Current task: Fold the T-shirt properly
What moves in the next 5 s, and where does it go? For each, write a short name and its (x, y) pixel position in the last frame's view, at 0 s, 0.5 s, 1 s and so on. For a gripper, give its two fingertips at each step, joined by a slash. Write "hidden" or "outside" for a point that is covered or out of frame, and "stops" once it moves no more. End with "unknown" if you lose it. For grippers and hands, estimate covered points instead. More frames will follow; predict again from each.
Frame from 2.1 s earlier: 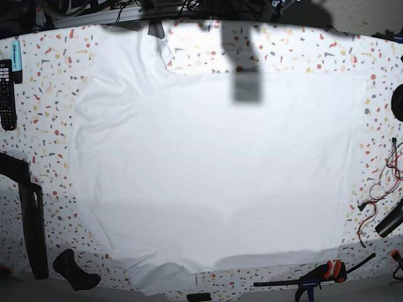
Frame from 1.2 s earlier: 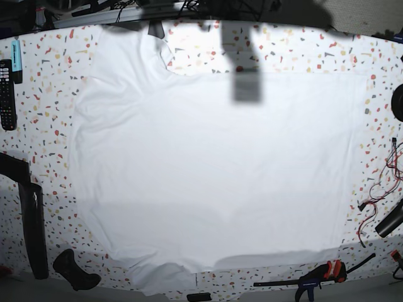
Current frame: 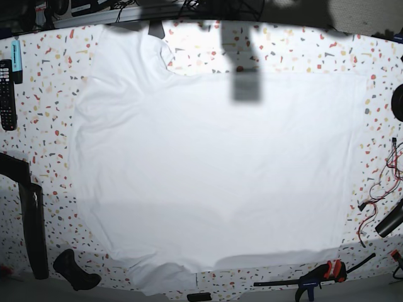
robot's left gripper: outside outside outside (287, 33)/(277, 29) (294, 73)/(284, 66) (305, 71)/(294, 60) (305, 74)/(292, 60) (305, 74)/(292, 60) (306, 74)/(292, 61) (307, 78)/(293, 64) (306, 78)/(293, 64)
robot's right gripper: outside outside outside (165, 17)/(148, 27) (135, 35)/(119, 49) (124, 19)/(116, 35) (129, 32)/(122, 47) (160, 7)/(154, 23) (149, 27)/(140, 41) (145, 25)/(138, 40) (133, 33)/(125, 47)

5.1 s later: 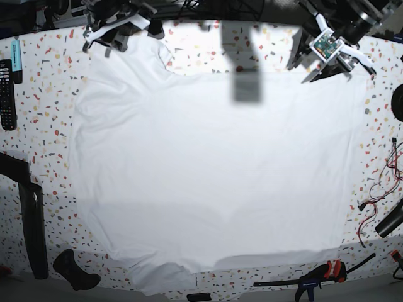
robot's left gripper: (307, 78)/(293, 64) (307, 78)/(293, 65) (307, 79)/(293, 65) (307, 78)/(293, 65) (327, 96)/(316, 83) (357, 80)/(350, 68) (356, 90)/(349, 78) (350, 80)/(347, 74) (349, 75)/(347, 71) (348, 86)/(348, 86) (348, 92)/(347, 91)
robot's right gripper: (132, 33)/(124, 47) (130, 26)/(125, 41) (130, 27)/(126, 42) (130, 41)/(130, 42) (118, 66)/(117, 67) (117, 67)/(117, 68) (117, 67)/(117, 68) (116, 69)/(116, 70) (116, 69)/(116, 70) (116, 70)/(116, 71) (114, 72)/(114, 73)

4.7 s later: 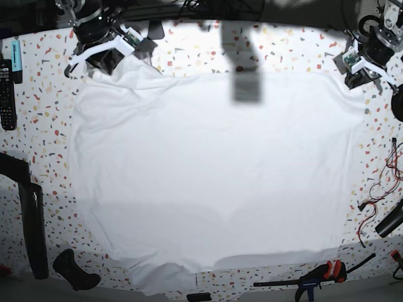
white T-shirt: (206, 169) (206, 170) (204, 180) (203, 183) (203, 190) (204, 198) (205, 203) stops
robot's left gripper: (348, 89)/(347, 88) (348, 94)/(347, 93) (353, 127)/(353, 127) (339, 147)/(338, 146) (346, 163)/(345, 163) (352, 181)/(351, 181) (349, 181)/(348, 181) (344, 181)/(344, 181) stops
robot's right gripper: (114, 72)/(114, 73) (113, 73)/(113, 74) (116, 116)/(115, 116) (138, 155)/(137, 156) (135, 183)/(135, 184) (131, 214)/(130, 214) (131, 227)/(130, 228) (143, 234)/(142, 235) (150, 236)/(149, 237) (156, 242)/(155, 242) (165, 239)/(147, 253)

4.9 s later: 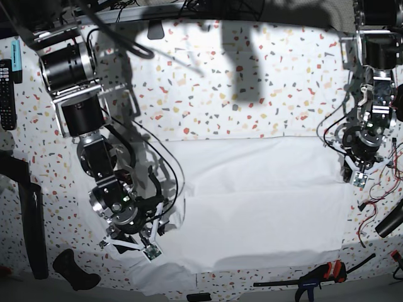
white T-shirt: (205, 204) (205, 204) (205, 204) (205, 204) (205, 204) (205, 201) (205, 196) stops
robot's left gripper: (345, 182)/(344, 182) (345, 182)/(344, 182) (361, 187)/(348, 184) (345, 194)/(331, 192) (320, 178)/(311, 176) (324, 160)/(316, 159) (325, 138)/(316, 136) (324, 176)/(314, 174) (324, 160)/(315, 158) (323, 157)/(314, 155) (323, 154)/(314, 152)
robot's right gripper: (165, 239)/(146, 253) (168, 240)/(149, 253) (165, 229)/(146, 240) (157, 212)/(138, 222) (133, 198)/(113, 203) (138, 172)/(119, 176) (143, 158)/(123, 164) stops

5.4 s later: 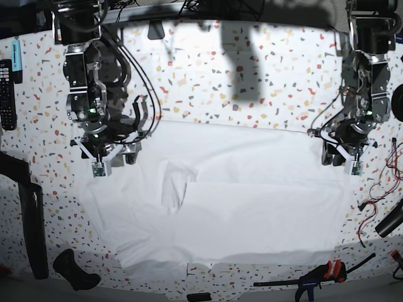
white T-shirt: (204, 194) (204, 189) (203, 184) (204, 166) (205, 148) (205, 130) (201, 118) (199, 117) (196, 117) (198, 118) (199, 118)
robot's left gripper: (323, 153)/(314, 151) (323, 152)/(315, 150) (323, 137)/(315, 134) (326, 107)/(317, 104) (325, 80)/(316, 77) (324, 57)/(314, 53) (323, 55)/(314, 51) (322, 61)/(313, 56) (326, 66)/(317, 62) (327, 69)/(318, 64) (329, 75)/(319, 71)
robot's right gripper: (143, 158)/(123, 164) (143, 157)/(123, 163) (144, 145)/(125, 152) (133, 125)/(114, 134) (132, 99)/(113, 110) (126, 76)/(106, 86) (113, 58)/(94, 67) (113, 59)/(93, 68) (111, 59)/(92, 70) (108, 82)/(88, 92) (108, 79)/(88, 89)

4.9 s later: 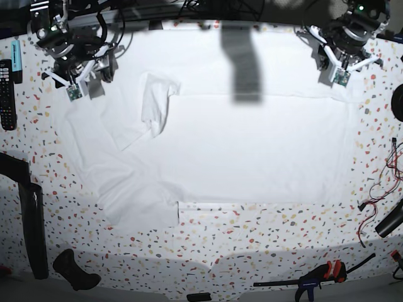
robot's left gripper: (329, 73)/(319, 69) (328, 87)/(317, 83) (341, 163)/(330, 159) (367, 208)/(355, 203) (383, 259)/(370, 254) (402, 301)/(392, 300) (392, 283)/(383, 285) (364, 220)/(355, 222) (353, 191)/(342, 194) (355, 188)/(346, 193) (345, 187)/(336, 191)
robot's right gripper: (109, 78)/(89, 87) (112, 96)/(91, 108) (107, 159)/(84, 170) (104, 199)/(79, 209) (117, 238)/(90, 245) (128, 239)/(101, 246) (128, 236)/(101, 243) (128, 231)/(102, 238) (135, 211)/(110, 222) (135, 209)/(110, 219) (138, 209)/(113, 220)

